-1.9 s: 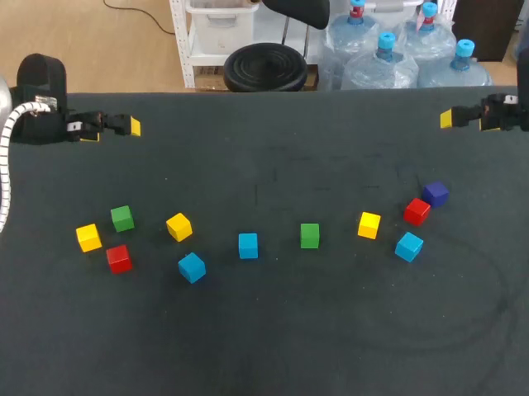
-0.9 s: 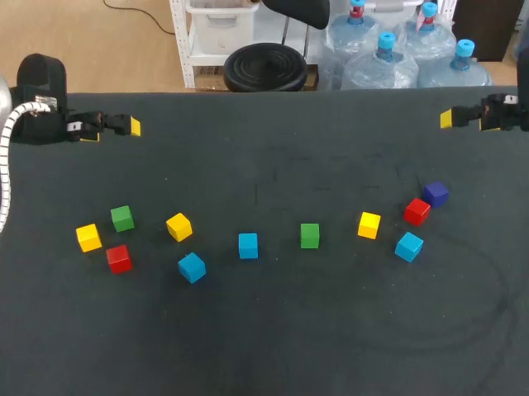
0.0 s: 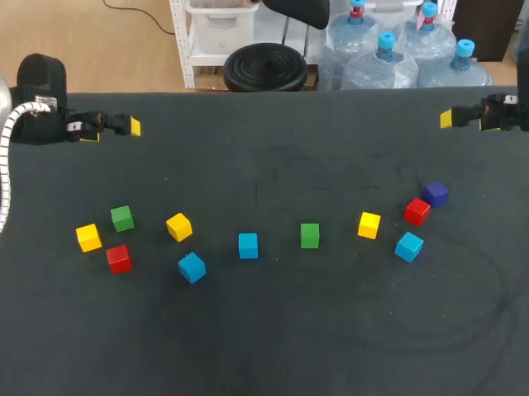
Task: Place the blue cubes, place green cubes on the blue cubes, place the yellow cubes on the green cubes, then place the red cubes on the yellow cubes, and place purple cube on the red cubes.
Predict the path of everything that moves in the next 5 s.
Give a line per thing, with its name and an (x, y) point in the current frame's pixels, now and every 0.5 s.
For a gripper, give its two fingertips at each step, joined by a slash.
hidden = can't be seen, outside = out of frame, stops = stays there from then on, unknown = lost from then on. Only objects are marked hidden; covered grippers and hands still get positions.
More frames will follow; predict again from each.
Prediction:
robot's right gripper: (445, 123)/(482, 126) (447, 124)/(480, 126) (459, 124)/(469, 125) (446, 123)/(481, 126) (445, 123)/(482, 126) (442, 117)/(480, 119) (435, 134)/(473, 135) (429, 154)/(469, 157) (435, 174)/(475, 172) (440, 202)/(470, 181) (420, 204)/(444, 183)

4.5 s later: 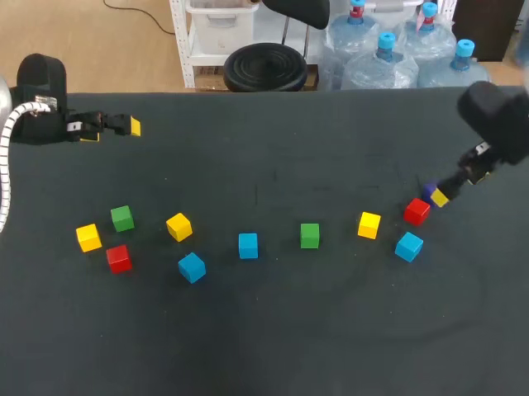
blue cube: (409, 247) (409, 247) (409, 247) (409, 247) (409, 247) (409, 247) (409, 247) (409, 248) (409, 249) (407, 247) (403, 233)
robot's right gripper: (440, 202)/(470, 181) (420, 204)/(444, 183) (414, 224)/(433, 201) (410, 238)/(430, 219) (402, 252)/(421, 230) (407, 258)/(424, 234) (406, 262)/(420, 232) (405, 268)/(418, 233) (406, 265)/(417, 237) (409, 256)/(414, 244) (404, 248)/(410, 236)

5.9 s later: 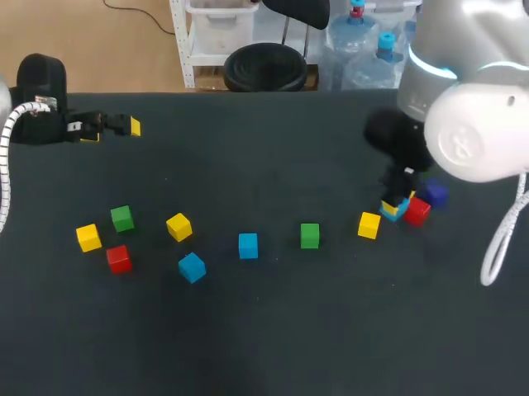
blue cube: (394, 207) (383, 200) (370, 195) (355, 191) (354, 190) (338, 187) (323, 184) (313, 188) (308, 199) stops
robot's right gripper: (393, 212)/(403, 203) (378, 203)/(390, 199) (367, 194)/(377, 188) (354, 196)/(360, 187) (356, 195)/(356, 183) (343, 193)/(341, 180) (326, 188)/(323, 176) (315, 195)/(312, 183) (313, 204)/(309, 193) stops

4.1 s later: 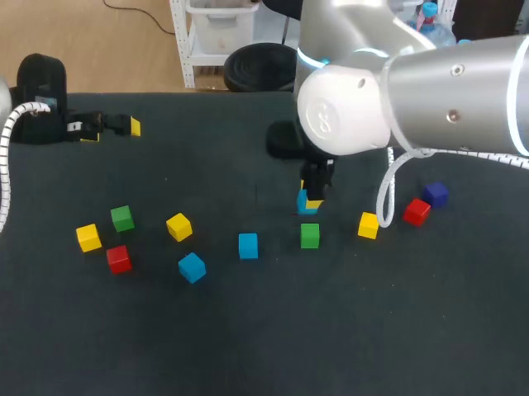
robot's right gripper: (311, 206)/(308, 195) (310, 210)/(307, 199) (310, 206)/(307, 196) (311, 205)/(309, 195) (311, 207)/(308, 194) (312, 212)/(307, 184) (316, 183)/(317, 156) (328, 157)/(338, 132) (337, 160)/(348, 134) (340, 165)/(357, 138) (357, 148)/(382, 124)

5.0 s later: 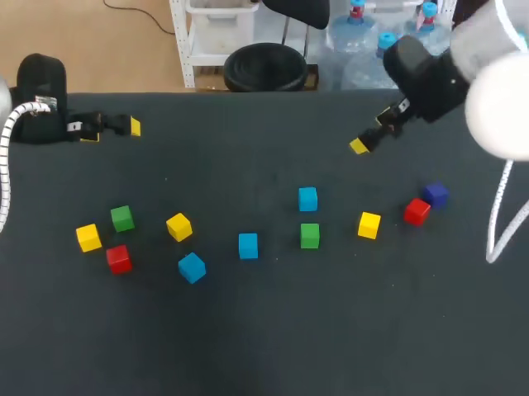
robot's left gripper: (96, 135)/(135, 131) (96, 135)/(135, 131) (96, 135)/(135, 131) (99, 129)/(138, 127) (96, 105)/(131, 120) (114, 90)/(134, 121) (169, 115)/(173, 150) (196, 133)/(198, 166) (191, 127)/(204, 155) (188, 130)/(201, 159) (182, 88)/(183, 126)
robot's right gripper: (357, 148)/(382, 124) (377, 143)/(404, 118) (389, 140)/(419, 114) stops

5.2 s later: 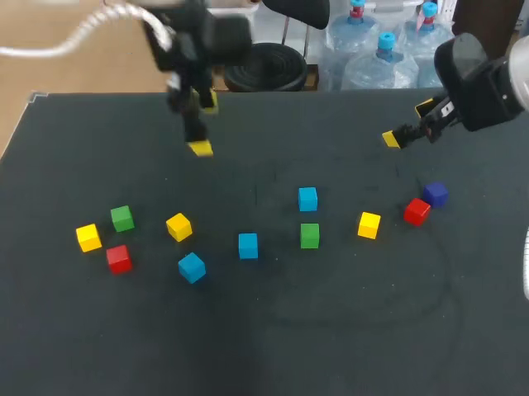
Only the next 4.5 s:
robot's left gripper: (209, 109)/(203, 148) (245, 164)/(233, 196) (231, 182)/(235, 214) (235, 199)/(243, 236) (244, 220)/(244, 259) (252, 224)/(254, 260) (247, 229)/(248, 266) (248, 237)/(249, 257) (248, 239)/(248, 252) (252, 226)/(251, 238)

